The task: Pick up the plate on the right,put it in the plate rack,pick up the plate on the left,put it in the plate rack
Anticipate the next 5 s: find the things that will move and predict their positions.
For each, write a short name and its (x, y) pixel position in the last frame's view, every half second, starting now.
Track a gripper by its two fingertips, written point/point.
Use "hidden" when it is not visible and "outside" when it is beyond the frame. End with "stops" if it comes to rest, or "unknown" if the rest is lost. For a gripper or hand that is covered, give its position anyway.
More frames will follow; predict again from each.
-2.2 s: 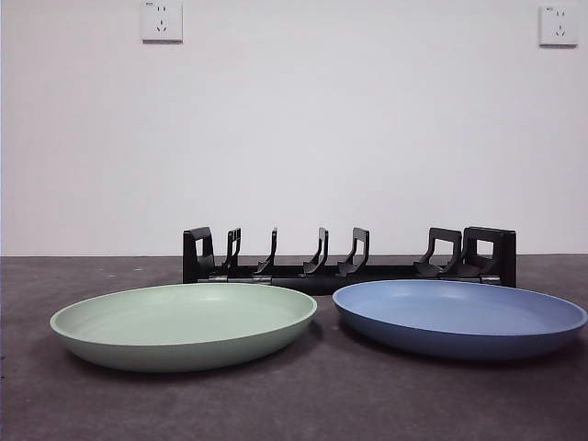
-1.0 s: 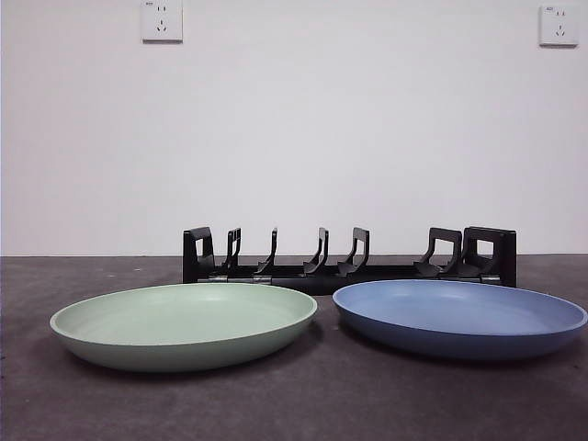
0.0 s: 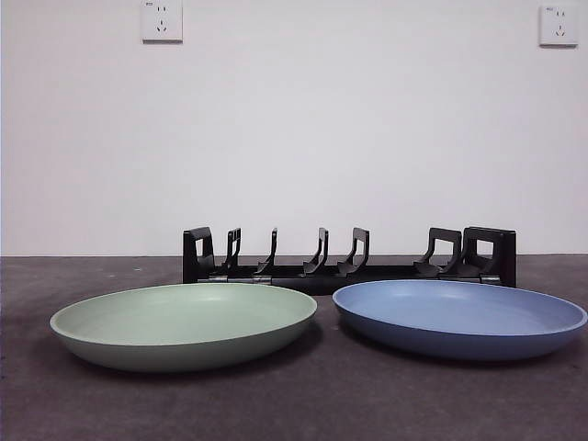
blue plate: (459, 319) (459, 319) (459, 319) (459, 319) (459, 319) (459, 319) (459, 319) (452, 319) (453, 196) (436, 73) (420, 34)
left gripper: outside outside outside outside outside (128, 11)/(120, 19) (127, 15)/(120, 23) (127, 17)/(119, 25) (169, 7)/(162, 12) (246, 39)/(237, 45) (303, 62)/(292, 69)
right gripper: outside outside outside outside (526, 193)/(586, 213) (504, 265)/(584, 285) (513, 302)/(580, 307) (530, 315)/(557, 312) (538, 190)/(552, 187) (527, 59)/(541, 59) (514, 16)/(528, 17)

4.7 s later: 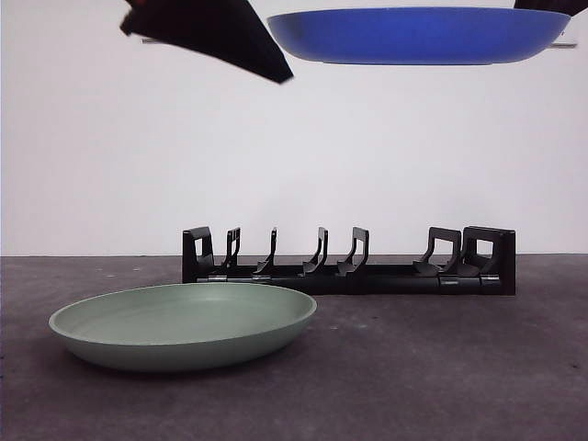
blue plate: (419, 35) (420, 33) (385, 47) (342, 50) (287, 52) (263, 129) (265, 183) (257, 206) (264, 210) stops
left gripper: (292, 75)/(280, 83) (312, 52)/(301, 58) (306, 68)/(295, 73) (320, 44)/(310, 50) (297, 16)/(290, 22) (278, 104)/(268, 105) (283, 162)/(273, 163) (272, 189)/(262, 189) (269, 168)/(247, 175) (243, 84)/(220, 95) outside
right gripper: (514, 17)/(528, 18) (514, 14)/(528, 17) (504, 4)/(503, 44) outside outside outside outside outside outside outside outside

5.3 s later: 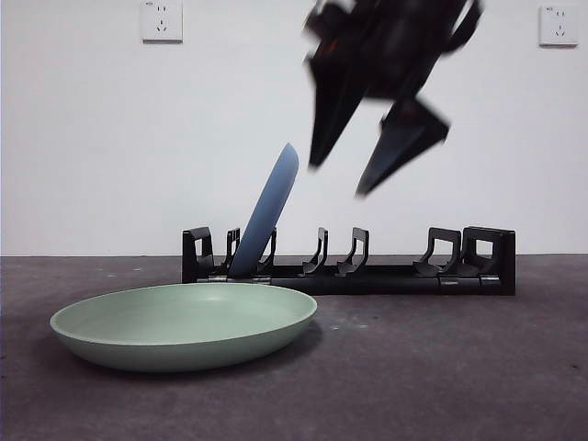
green plate: (184, 326) (184, 326) (184, 326) (184, 326) (184, 326) (173, 330) (201, 286) (281, 92) (365, 14) (365, 6) (358, 21)
right gripper: (312, 168)/(359, 196) (291, 263)/(337, 282) (274, 285)/(322, 300) (273, 298)/(314, 310) (274, 301)/(304, 304) (288, 305)/(295, 303) (316, 257)/(324, 255) (364, 97)/(373, 97) outside outside outside

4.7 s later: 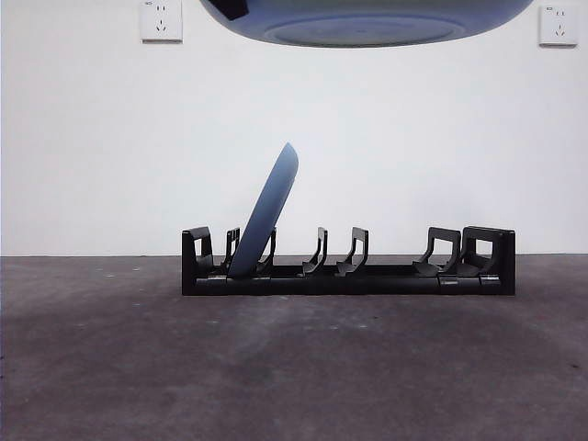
green plate: (366, 6) (354, 31) (390, 27) (397, 37) (361, 118) (347, 190) (343, 209) (356, 210) stops
left gripper: (247, 12)/(231, 19) outside outside (408, 3)/(399, 3) (384, 92)/(375, 93) (370, 172)/(361, 173) (365, 195)/(356, 195) (386, 175)/(366, 177) (396, 93)/(375, 99) outside outside

